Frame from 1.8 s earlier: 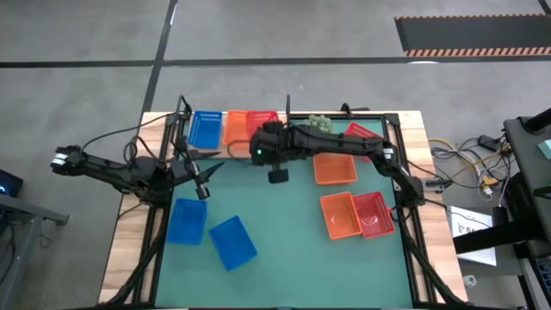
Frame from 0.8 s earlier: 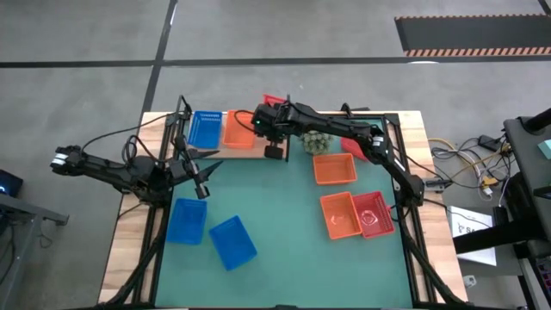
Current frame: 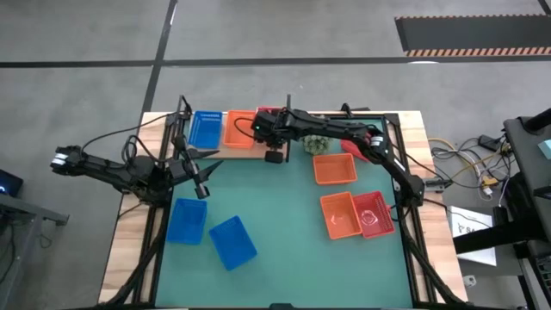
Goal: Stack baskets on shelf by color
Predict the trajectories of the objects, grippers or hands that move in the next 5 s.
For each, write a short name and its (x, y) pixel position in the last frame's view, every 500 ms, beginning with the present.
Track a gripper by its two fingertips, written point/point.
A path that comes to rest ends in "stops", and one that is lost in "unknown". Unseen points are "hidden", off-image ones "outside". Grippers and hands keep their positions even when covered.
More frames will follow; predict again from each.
robot's left gripper: (219, 152)/(222, 160) (219, 152)/(222, 159) (219, 151)/(222, 159) (231, 156)/(233, 164) (265, 147)/(266, 151) (273, 133)/(273, 133) (278, 132)/(278, 132) (278, 138)/(278, 138) (279, 143)/(279, 143) (275, 133)/(275, 133) (275, 141)/(275, 141)
robot's right gripper: (271, 140)/(271, 138) (268, 143)/(268, 139) (279, 158)/(279, 155) (289, 196)/(289, 196) (308, 198)/(308, 198) (315, 196)/(315, 196) stops

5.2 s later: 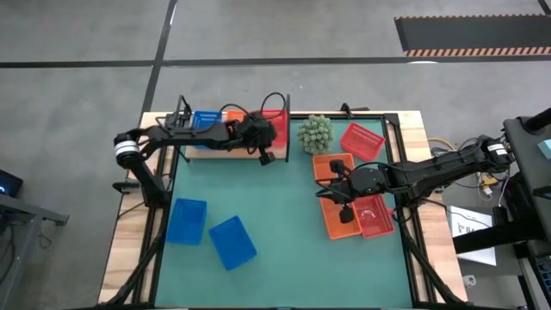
robot's left gripper: (274, 137)/(274, 137) (273, 138)/(273, 138) (275, 140)/(275, 140) (275, 163)/(275, 163) (267, 165)/(267, 165) (267, 167)/(267, 167) (266, 168)/(266, 168) (265, 191)/(265, 191) (265, 196)/(265, 196) (264, 202)/(264, 202) (268, 236)/(268, 236)

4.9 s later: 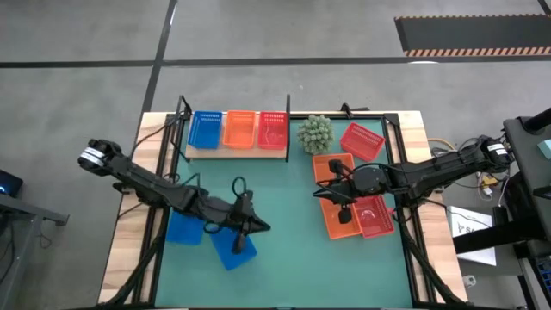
blue plastic basket: (232, 243) (232, 243) (232, 243) (232, 243) (232, 243) (232, 239) (225, 201) (218, 154) (211, 118) (208, 120) (209, 123)
robot's left gripper: (270, 229)/(270, 229) (242, 262)/(242, 262) (244, 278)/(246, 283) (249, 265)/(252, 275) (243, 256)/(247, 266) (242, 256)/(243, 261) (238, 245)/(238, 245) (228, 178)/(228, 178) (210, 135)/(210, 135) (204, 136)/(204, 136) (206, 139)/(206, 139)

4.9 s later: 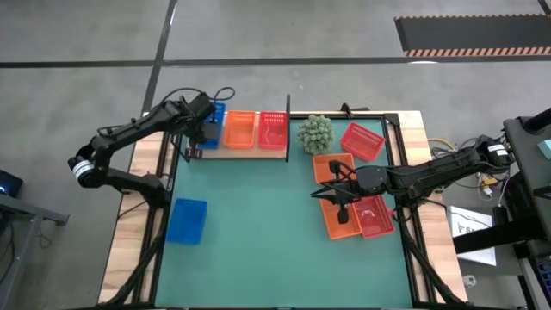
robot's left gripper: (206, 138)/(206, 138) (205, 139)/(205, 140) (205, 135)/(205, 141) (210, 136)/(210, 141) (242, 183)/(242, 183) (262, 202)/(262, 203) (266, 203)/(266, 204) (266, 201)/(266, 201) (265, 195)/(265, 195) (252, 180)/(252, 180) (245, 178)/(245, 178)
robot's right gripper: (311, 195)/(311, 195) (311, 195)/(311, 195) (311, 196)/(311, 195) (311, 196)/(311, 195) (311, 194)/(311, 194) (310, 183)/(310, 183) (310, 184)/(309, 181) (313, 193)/(312, 186) (317, 187)/(319, 182) (319, 182)/(324, 177) (318, 178)/(325, 173)

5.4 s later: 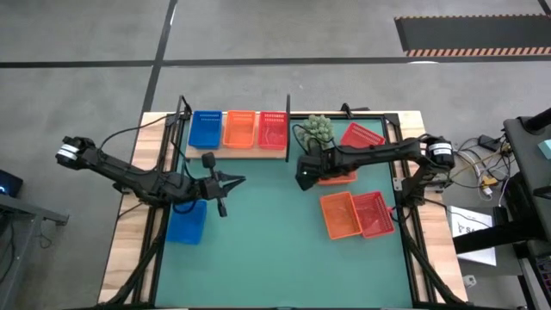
orange plastic basket: (334, 169) (328, 169) (299, 191) (272, 177) (250, 136) (240, 122) (241, 127) stops
robot's left gripper: (245, 177)/(245, 178) (245, 177)/(245, 178) (245, 177)/(245, 178) (236, 183)/(236, 183) (227, 177)/(228, 178) (226, 177)/(226, 177) (227, 177)/(227, 177) (227, 177)/(227, 177) (230, 179)/(230, 180) (243, 190)/(243, 191) (245, 214)/(245, 214)
robot's right gripper: (311, 173)/(318, 169) (304, 179)/(309, 176) (292, 202)/(292, 202) (264, 206)/(264, 205) (246, 150)/(246, 150) (243, 138)/(243, 138) (242, 141)/(242, 140) (240, 140)/(240, 136) (272, 188)/(272, 187) (273, 206)/(273, 206) (280, 201)/(280, 201)

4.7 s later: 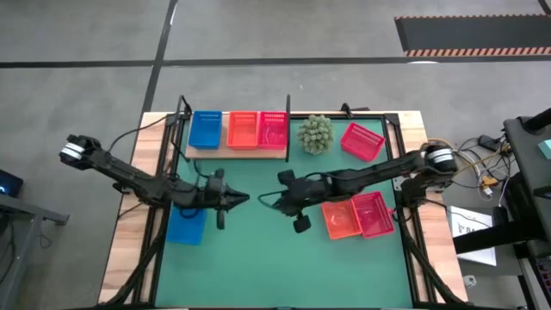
blue plastic basket: (187, 221) (187, 221) (187, 221) (187, 221) (187, 221) (197, 210) (211, 197) (211, 153) (206, 124) stops
robot's left gripper: (249, 197)/(249, 197) (221, 221)/(221, 221) (200, 228)/(200, 228) (188, 240)/(187, 248) (189, 240)/(188, 249) (190, 245)/(190, 246) (210, 235)/(210, 235) (221, 172)/(221, 172) (212, 142)/(212, 142) stops
robot's right gripper: (273, 205)/(273, 205) (282, 200)/(282, 200) (282, 198)/(282, 197) (283, 198)/(283, 198) (285, 198)/(285, 198) (286, 198)/(286, 198) (291, 199)/(290, 198) (299, 200)/(298, 200) stops

